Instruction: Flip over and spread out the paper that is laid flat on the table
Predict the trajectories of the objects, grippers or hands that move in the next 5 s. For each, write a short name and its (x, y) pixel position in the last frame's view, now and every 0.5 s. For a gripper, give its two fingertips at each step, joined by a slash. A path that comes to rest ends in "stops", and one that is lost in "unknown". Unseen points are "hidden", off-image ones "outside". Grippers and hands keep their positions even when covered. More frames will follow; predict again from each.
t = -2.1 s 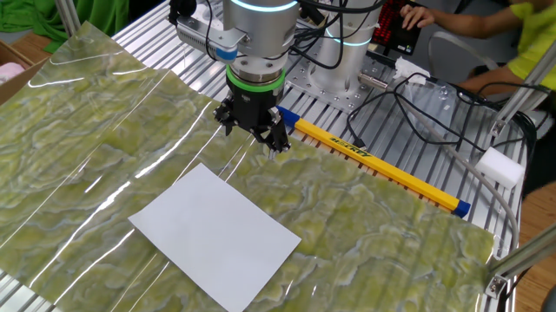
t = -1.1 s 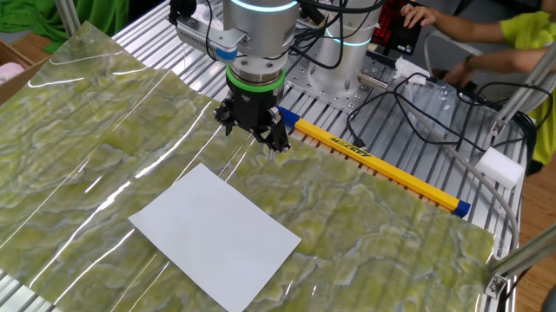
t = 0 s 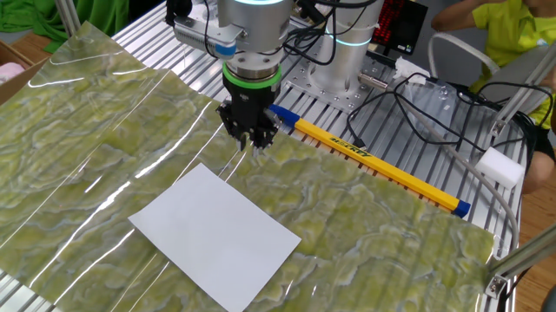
gripper: (261, 154)/(241, 146) (251, 151)/(249, 151) (243, 157)/(243, 157) (237, 163)/(237, 163) (234, 165)/(234, 165) (222, 177)/(222, 177) (205, 189)/(205, 189) (187, 197)/(187, 197) stops

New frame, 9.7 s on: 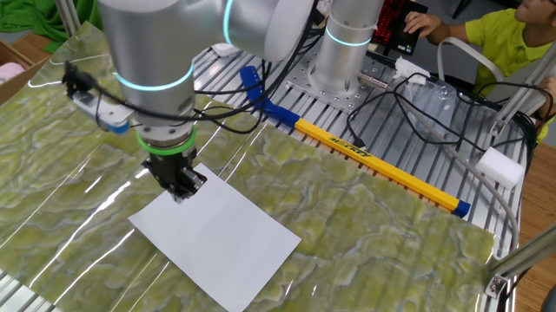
gripper: (185, 203)/(178, 199) (181, 202)/(181, 202) (181, 202)/(181, 202) (180, 208)/(180, 208) (153, 234)/(153, 234) (149, 229)/(149, 229) (140, 235)/(140, 235) (134, 236)/(134, 236) (135, 236)/(135, 236) (135, 239)/(132, 238) (143, 241)/(125, 234)

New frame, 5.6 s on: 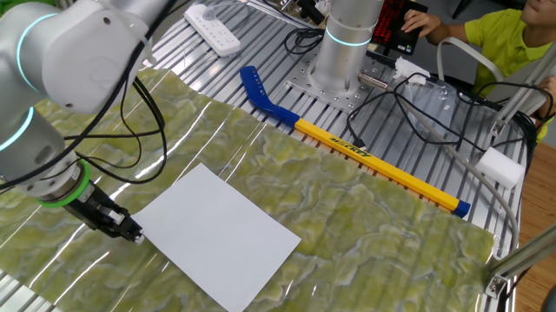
white sheet of paper: (216, 234) (216, 234) (216, 234) (216, 234) (216, 234) (220, 235) (224, 236) (225, 238) (227, 239) (228, 241) (222, 236)
gripper: (145, 243)/(123, 234) (143, 241)/(129, 236) (154, 241)/(133, 233) (154, 241)/(133, 234) (159, 239)/(138, 231) (169, 235)/(149, 226) (168, 238)/(148, 229) (169, 232)/(156, 227) (163, 231)/(161, 230) (162, 229)/(162, 229) (159, 222)/(159, 222)

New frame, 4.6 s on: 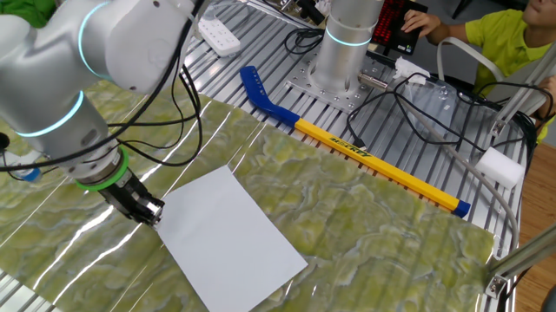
white sheet of paper: (228, 241) (220, 235) (212, 228) (208, 220) (191, 212) (185, 208) (178, 204) (176, 203) (176, 203) (175, 206) (173, 209)
gripper: (161, 228)/(161, 228) (159, 219)/(159, 219) (150, 210)/(150, 210) (149, 196)/(149, 196) (139, 188)/(139, 188) (128, 182)/(128, 182) (127, 182)/(127, 182) (127, 181)/(127, 181) (128, 182)/(128, 182) (125, 183)/(125, 183) (129, 181)/(129, 181)

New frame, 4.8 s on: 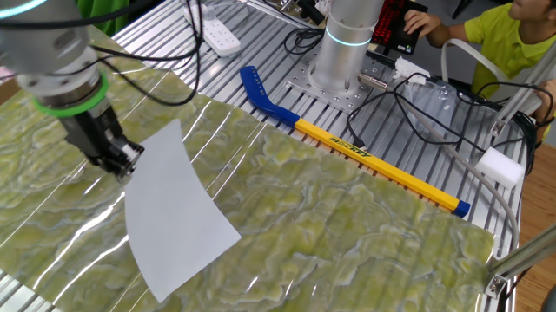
white sheet of paper: (174, 208) (172, 210) (168, 193) (165, 162) (173, 152) (165, 151) (142, 148) (139, 157) (129, 175) (161, 179) (174, 189)
gripper: (126, 182)/(126, 182) (127, 182)/(127, 182) (124, 165)/(124, 165) (130, 139)/(130, 139) (147, 121)/(147, 121) (138, 115)/(138, 115) (117, 119)/(117, 119) (103, 120)/(103, 120) (140, 138)/(140, 138) (189, 157)/(189, 157) (213, 166)/(213, 166)

